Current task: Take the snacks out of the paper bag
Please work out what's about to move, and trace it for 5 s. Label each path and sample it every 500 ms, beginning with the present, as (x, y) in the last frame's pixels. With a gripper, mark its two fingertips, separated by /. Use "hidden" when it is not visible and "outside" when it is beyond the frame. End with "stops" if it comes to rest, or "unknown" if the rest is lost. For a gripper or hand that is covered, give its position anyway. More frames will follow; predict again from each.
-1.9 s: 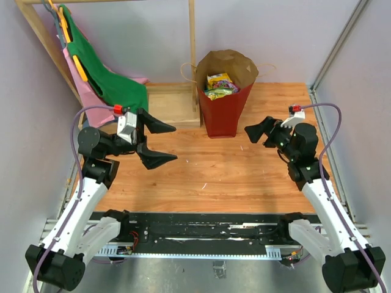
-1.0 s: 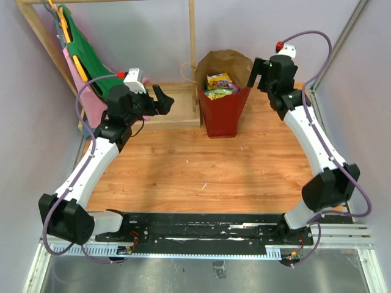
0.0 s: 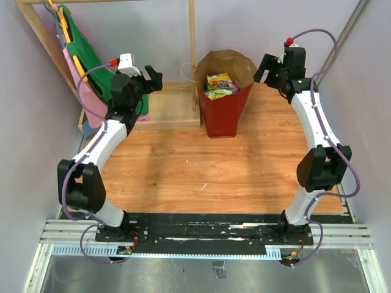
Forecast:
red paper bag: (225, 93) (225, 93) (225, 93) (225, 93) (230, 96) (242, 97) (256, 98) (245, 105) (242, 110) (240, 115) (238, 118)
green-yellow candy packet: (219, 94) (219, 94) (219, 94) (219, 94) (223, 97) (235, 101) (252, 107) (240, 117) (235, 120) (229, 124) (227, 126)
green-yellow candy packet: hidden hidden hidden hidden hidden hidden (265, 109) (248, 120) hidden hidden hidden
purple candy packet: (229, 89) (229, 89) (229, 89) (229, 89) (235, 92) (246, 95) (259, 97) (247, 101) (239, 106) (231, 111) (228, 114)
robot's left gripper: (142, 75)/(161, 73) (148, 60)/(170, 61) (169, 90)/(183, 111) (172, 97)/(187, 108) (161, 114)/(178, 123) (163, 112)/(179, 121) (162, 109)/(179, 116) (155, 105)/(172, 111) (157, 107)/(175, 113) (196, 133)/(209, 139) (215, 122)/(229, 128)
robot's right gripper: (256, 76)/(274, 82) (258, 74)/(271, 78) (264, 71)/(264, 71) (263, 75)/(263, 75) (267, 84)/(267, 84) (288, 78)/(289, 79) (280, 60)/(280, 60) (255, 67)/(255, 67) (232, 89)/(232, 89) (228, 99)/(229, 99) (228, 99)/(229, 98)

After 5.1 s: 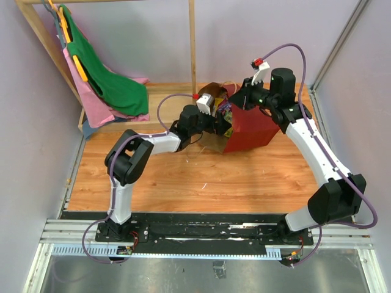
green-yellow candy packet: (227, 126) (227, 127) (227, 127) (224, 127) (218, 127) (196, 129) (164, 134) (150, 142) (142, 147) stops
robot's left gripper: (217, 120)/(231, 125) (218, 118)/(230, 122) (222, 121)/(231, 124) (223, 126)/(223, 126) (213, 127)/(213, 127) (187, 129)/(187, 129) (149, 144)/(149, 144) (137, 157)/(137, 157) (111, 143)/(129, 133) (138, 152)/(157, 146) (135, 154)/(152, 145)

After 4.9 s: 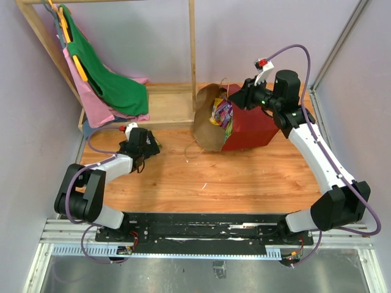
green-yellow candy packet: (142, 146) (134, 146) (130, 148) (130, 148) (130, 148) (130, 148) (124, 147) (117, 146) (114, 146) stops
robot's left gripper: (136, 155)/(154, 147) (122, 156)/(138, 145) (112, 156)/(130, 145) (99, 144)/(118, 136) (136, 134)/(153, 130) (141, 151)/(153, 145) (132, 151)/(143, 144) (123, 153)/(134, 144) (133, 141)/(147, 132) (188, 129)/(205, 127) (197, 128)/(214, 126)
robot's right gripper: (229, 97)/(232, 96) (229, 97)/(232, 96) (229, 98)/(233, 96) (229, 98)/(233, 96) (229, 98)/(233, 96) (229, 98)/(233, 96) (229, 98)/(233, 96) (229, 98)/(233, 96) (230, 97)/(231, 97) (221, 101)/(233, 95) (223, 90)/(232, 87)

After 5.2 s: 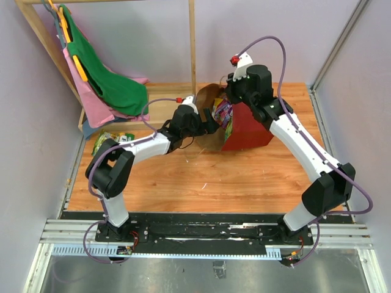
red paper bag: (235, 118) (235, 120) (235, 120) (235, 120) (234, 121) (234, 121) (235, 123) (234, 124) (233, 125) stops
green-yellow candy packet: (231, 129) (231, 129) (231, 129) (231, 129) (229, 130) (229, 132) (223, 136) (209, 138) (176, 144) (140, 156) (154, 154)
purple candy packet: (227, 115) (230, 116) (230, 116) (229, 117) (229, 117) (231, 119) (231, 122) (230, 126) (229, 128) stops
robot's left gripper: (202, 127)/(219, 125) (213, 120)/(229, 117) (216, 116)/(229, 113) (220, 119)/(220, 119) (223, 135)/(238, 131) (228, 130)/(241, 127) (221, 131)/(222, 131) (203, 135)/(203, 136) (164, 145)/(165, 144) (134, 159)/(135, 158) (145, 145)/(145, 144)
robot's right gripper: (226, 90)/(226, 89) (228, 92)/(229, 92) (225, 93)/(226, 93) (224, 94)/(225, 93) (225, 94)/(225, 93) (227, 95)/(227, 95) (232, 96)/(232, 96) (231, 96)/(232, 96) (230, 97)/(230, 97) stops

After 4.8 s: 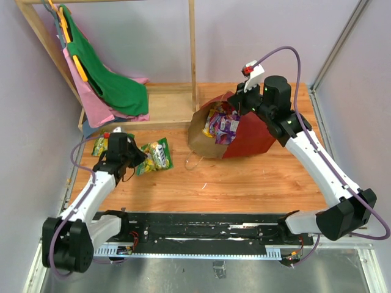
green-yellow candy packet: (153, 157) (155, 148) (155, 144) (154, 143) (153, 142) (153, 142) (152, 143) (149, 144) stops
robot's left gripper: (145, 155)/(146, 155) (145, 139)/(147, 139) (133, 130)/(150, 127) (154, 143)/(154, 143) (152, 141)/(153, 140) (154, 133)/(159, 131) (151, 144)/(157, 142) (143, 146)/(152, 143) (197, 131)/(215, 134) (216, 125)/(233, 125) (214, 128)/(230, 127)
robot's right gripper: (228, 99)/(228, 98) (227, 99)/(227, 99) (226, 99)/(227, 99) (225, 99)/(225, 99) (225, 99)/(225, 99) (225, 99)/(225, 99) (225, 99)/(225, 99) (225, 99)/(225, 99) (223, 99)/(223, 98) (219, 99)/(219, 99) (216, 99)/(216, 99)

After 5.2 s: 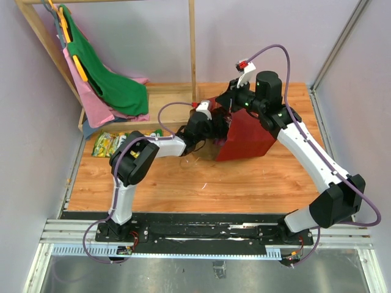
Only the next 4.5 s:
red paper bag: (231, 128) (230, 128) (230, 128) (229, 128) (229, 128) (229, 128) (229, 129) (227, 135) stops
purple candy packet: (223, 130) (222, 130) (218, 132) (212, 135) (185, 140) (153, 147) (139, 159) (129, 168) (117, 174) (118, 171)
robot's left gripper: (213, 128)/(229, 128) (218, 128)/(230, 132) (223, 134)/(225, 135) (212, 132)/(214, 133) (182, 134)/(184, 134) (145, 137)/(145, 137) (131, 146)/(131, 146) (119, 155)/(119, 155) (101, 158)/(101, 158) (99, 160)/(99, 160)

